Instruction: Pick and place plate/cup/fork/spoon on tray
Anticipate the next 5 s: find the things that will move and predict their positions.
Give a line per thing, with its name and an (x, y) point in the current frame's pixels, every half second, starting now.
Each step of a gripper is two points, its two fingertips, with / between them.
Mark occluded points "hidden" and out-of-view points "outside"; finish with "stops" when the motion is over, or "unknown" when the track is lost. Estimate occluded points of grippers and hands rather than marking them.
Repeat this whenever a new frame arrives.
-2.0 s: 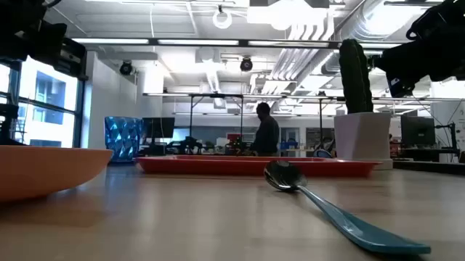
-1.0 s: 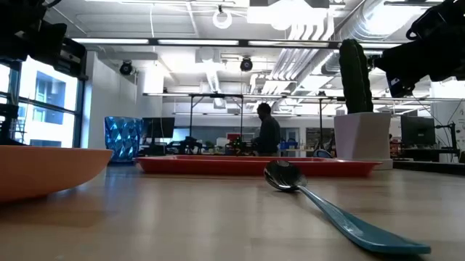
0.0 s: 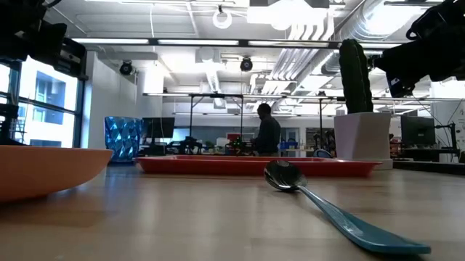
robot's left gripper: (62, 28)/(38, 15) (62, 28)/(39, 15) (96, 43)/(86, 27) (114, 36)/(111, 21) (116, 38)/(114, 24) (117, 43)/(114, 25) outside outside (101, 10)/outside (102, 50)/(88, 41) (90, 98)/(70, 95)
robot's right gripper: (382, 57)/(374, 63) (382, 57)/(374, 64) (382, 57)/(374, 63) (382, 57)/(374, 64) (380, 48)/(374, 58) (380, 31)/(374, 43) (370, 18)/(365, 29) outside/(373, 4) outside/(371, 8) outside/(370, 10) (375, 3)/(369, 14)

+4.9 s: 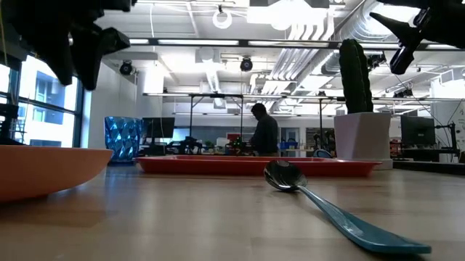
orange plate: (48, 173) (48, 173) (48, 173) (49, 173) (54, 174) (81, 169) (205, 114) (258, 97) (254, 98) (248, 94) (252, 104)
robot's left gripper: (91, 90)/(71, 86) (93, 125)/(72, 125) (93, 149)/(71, 152) (95, 162)/(77, 166) (77, 164)/(76, 164) (107, 142)/(107, 142) (178, 108)/(178, 108) (210, 104)/(210, 104) (214, 101)/(214, 101) (208, 94)/(208, 94) (213, 104)/(213, 104)
robot's right gripper: (375, 2)/(369, 13) (374, 5)/(368, 16) (373, 8)/(368, 19) (372, 9)/(367, 20) (372, 9)/(367, 21) (372, 10)/(367, 21) (372, 11)/(367, 22) (365, 25)/(362, 35) (363, 33)/(361, 42) (363, 34)/(361, 43) (362, 37)/(360, 46)

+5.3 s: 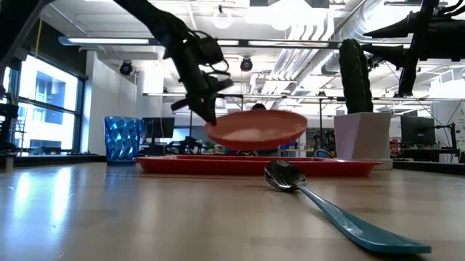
orange plate: (256, 130) (259, 143) (258, 147) (257, 151) (256, 155) stops
robot's left gripper: (214, 126)/(214, 126) (214, 138)/(214, 138) (210, 142)/(210, 142) (210, 146)/(211, 146) (210, 147)/(212, 146) (214, 129)/(217, 128) (216, 72)/(218, 70) (210, 47)/(212, 44) (209, 40)/(210, 37) (211, 35)/(211, 32) (211, 34)/(211, 31)
robot's right gripper: (362, 37)/(360, 46) (362, 37)/(360, 46) (362, 37)/(360, 47) (361, 38)/(360, 47) (361, 38)/(360, 48) (365, 23)/(363, 33) outside (355, 12)/(359, 25) (412, 42)/(425, 54) outside outside

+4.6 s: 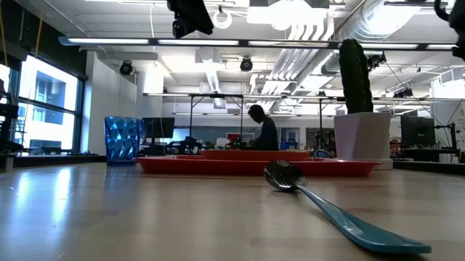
metal fork: hidden hidden hidden hidden (447, 140) (396, 117) (345, 93) (322, 84) (320, 83) (322, 106) (324, 127)
robot's left gripper: (211, 34)/(211, 31) (211, 34)/(211, 31) (211, 34)/(211, 31) (211, 34)/(211, 31) (211, 34)/(211, 31) (211, 34)/(211, 31) (212, 37)/(213, 35) (209, 47)/(209, 45) (206, 51)/(207, 49) stops
robot's right gripper: outside outside outside outside outside (379, 102)/(379, 102) (337, 85)/(337, 85) (313, 82)/(313, 82) (312, 73)/(312, 73) (318, 106)/(318, 106) (325, 134)/(325, 134)

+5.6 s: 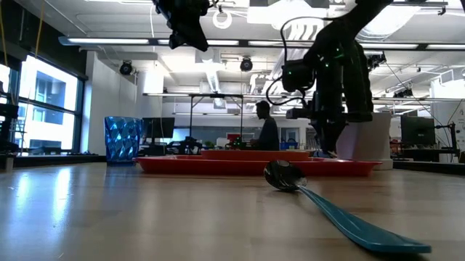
robot's left gripper: (206, 51)/(207, 49) (206, 51)/(207, 49) (206, 51)/(207, 49) (206, 51)/(207, 49) (206, 52)/(207, 49) (206, 51)/(207, 49) (206, 52)/(207, 50) (206, 52)/(207, 49) (205, 52)/(206, 50) (187, 65)/(188, 63) (162, 76)/(166, 73)
robot's right gripper: (326, 154)/(326, 154) (328, 154)/(328, 154) (326, 154)/(326, 154) (327, 154)/(327, 154) (335, 167)/(335, 167) (334, 165)/(334, 165) (333, 165)/(335, 165) (331, 165)/(336, 165) (322, 153)/(327, 153) (306, 130)/(311, 130) (282, 87)/(286, 88)

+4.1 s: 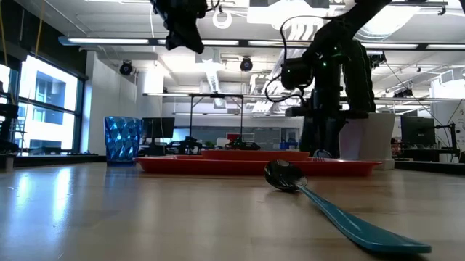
blue faceted cup: (123, 141) (123, 141) (123, 141) (123, 141) (123, 141) (119, 141) (140, 128) (168, 113) (189, 104) (188, 121) (187, 139)
robot's left gripper: (202, 54)/(202, 52) (183, 67)/(185, 65) (157, 82)/(161, 79) (135, 108)/(141, 108) (129, 122)/(136, 123) (132, 125)/(133, 125) (137, 121)/(137, 121) (176, 92)/(176, 92) (187, 87)/(187, 87) (184, 104)/(184, 104) (182, 124)/(182, 124)
robot's right gripper: (321, 150)/(326, 150) (301, 122)/(306, 123) (281, 80)/(285, 81) (283, 76)/(287, 76) stops

